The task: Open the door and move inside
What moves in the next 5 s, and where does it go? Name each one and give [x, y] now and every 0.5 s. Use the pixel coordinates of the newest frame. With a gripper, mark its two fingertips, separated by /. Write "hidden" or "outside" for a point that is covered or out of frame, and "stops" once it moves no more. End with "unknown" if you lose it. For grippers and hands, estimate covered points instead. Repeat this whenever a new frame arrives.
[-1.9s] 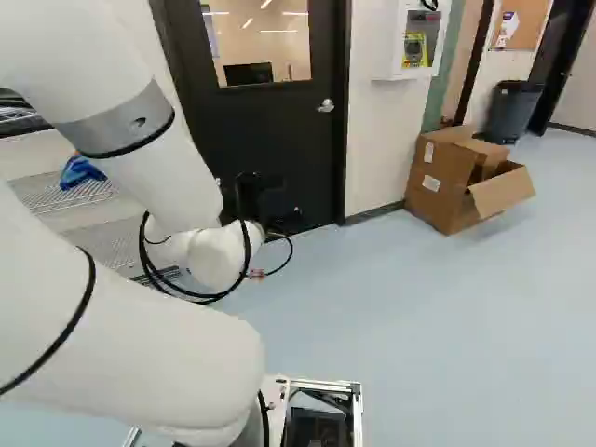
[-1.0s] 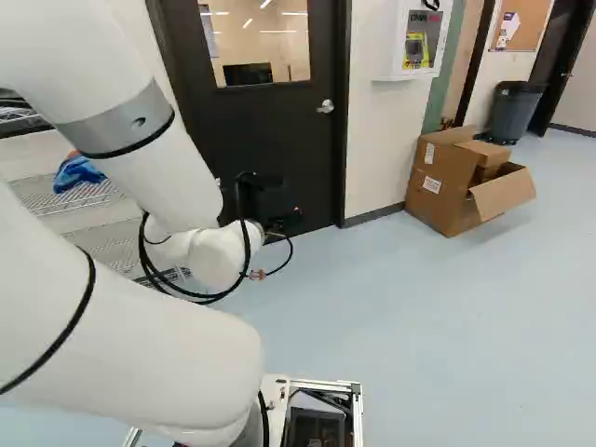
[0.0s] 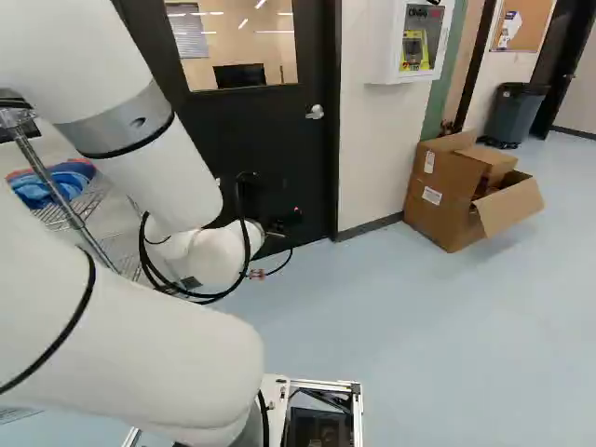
black door with window: [242, 120] [230, 125] [214, 132] [198, 139] [191, 146] stops
robot gripper: [264, 205]/[300, 212] [264, 205]/[300, 212] [264, 205]/[300, 212] [264, 205]/[300, 212] [264, 205]/[300, 212] [264, 204]/[300, 212] [265, 201]/[302, 209] [270, 193]/[305, 201] [277, 179]/[312, 186] [285, 165]/[318, 169] [288, 156]/[317, 152]

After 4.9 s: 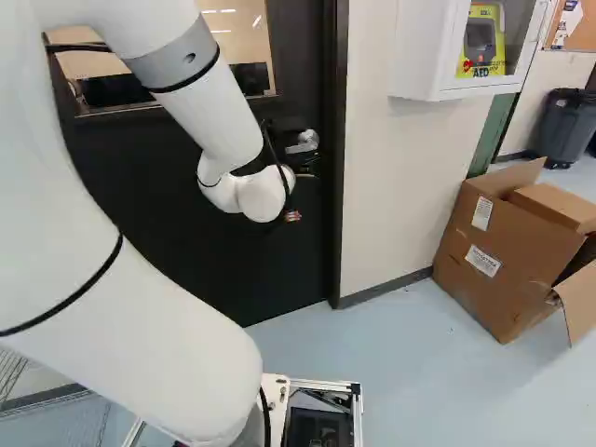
robot gripper: [288, 156]/[318, 155] [292, 152]/[313, 141] [296, 150]/[307, 134] [300, 148]/[302, 127] [298, 157]/[304, 137] [295, 166]/[300, 147] [292, 176]/[295, 156] [292, 188]/[296, 170] [291, 184]/[295, 167] [290, 177]/[294, 158] [289, 168]/[293, 149]

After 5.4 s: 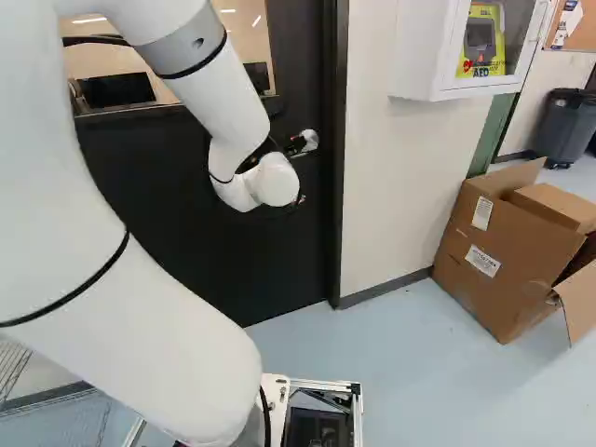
robot gripper: [292, 158]/[295, 139] [293, 157]/[297, 140] [295, 158]/[299, 145] [297, 165]/[301, 156] [298, 172]/[301, 165] [299, 179]/[302, 172] [300, 180]/[302, 174] [300, 179]/[303, 172] [299, 175]/[302, 169] [297, 172]/[300, 166] [295, 170]/[298, 163]

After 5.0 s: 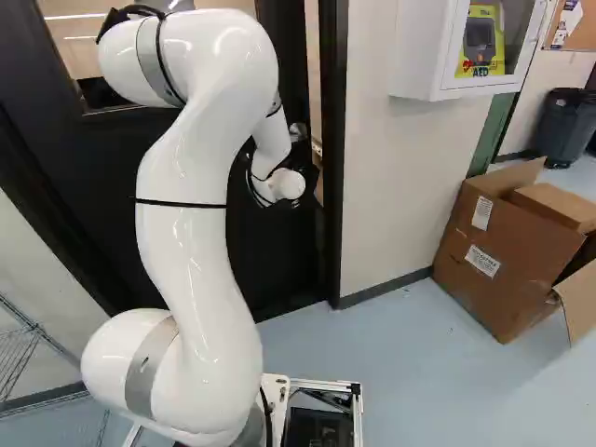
black door with window: [183, 145] [179, 144] [176, 142] [173, 141] stops
robot gripper: [295, 170]/[298, 163] [292, 167]/[294, 161] [288, 165]/[291, 159] [285, 164]/[288, 158] [282, 163]/[285, 157] [281, 163]/[284, 158] [281, 164]/[284, 159] [281, 167]/[285, 161] [279, 169]/[287, 164] [275, 172]/[288, 169] [270, 176]/[289, 173]

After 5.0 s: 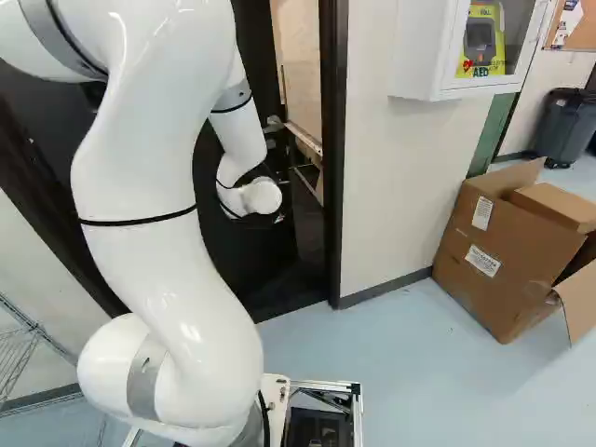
black door with window: [170, 140] [170, 140] [170, 140] [170, 140] [170, 140] [170, 140] [167, 143] [166, 147] [166, 151] [165, 156] [159, 162]
robot gripper: [270, 176]/[289, 173] [265, 181]/[290, 181] [266, 185]/[294, 187] [266, 188]/[298, 192] [266, 190]/[300, 196] stops

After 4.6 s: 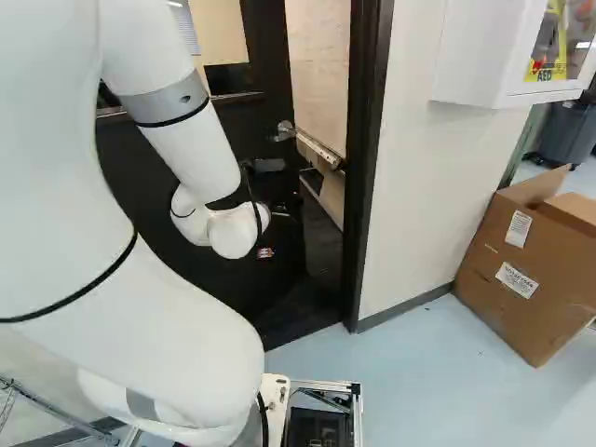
black door with window: [165, 156] [157, 163] [144, 171] [139, 175] stops
robot gripper: [266, 190]/[301, 197] [266, 190]/[301, 197] [266, 190]/[301, 197] [266, 190]/[301, 197] [266, 190]/[300, 197] [261, 188]/[296, 195] [253, 184]/[287, 192] [244, 182]/[278, 189] [235, 182]/[269, 190] [227, 182]/[260, 191] [219, 183]/[252, 192]

